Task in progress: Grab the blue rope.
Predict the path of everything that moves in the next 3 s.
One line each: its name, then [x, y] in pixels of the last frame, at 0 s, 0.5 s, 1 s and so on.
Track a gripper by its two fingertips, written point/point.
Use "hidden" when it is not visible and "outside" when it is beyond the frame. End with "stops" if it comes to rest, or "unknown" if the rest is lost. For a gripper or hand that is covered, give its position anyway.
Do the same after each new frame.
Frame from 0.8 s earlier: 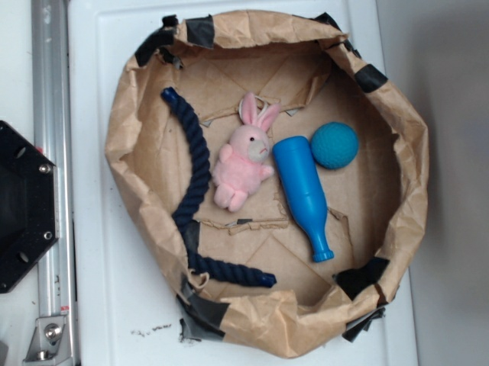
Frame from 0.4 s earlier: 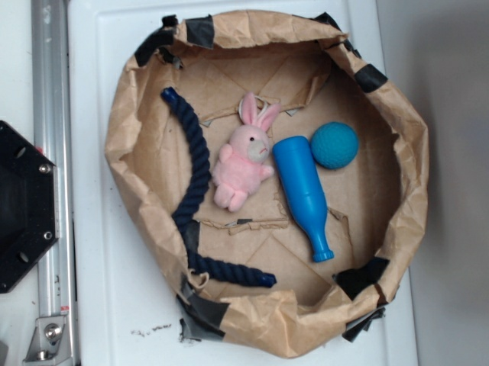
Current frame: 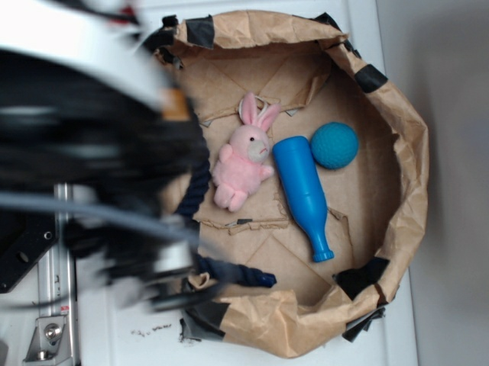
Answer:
black robot gripper: [157, 156]/[145, 248] [202, 160]/[187, 243] [226, 168]/[211, 242] [219, 185]/[207, 248] [206, 223]/[202, 246] [261, 169]/[257, 195] [294, 137]/[290, 164]

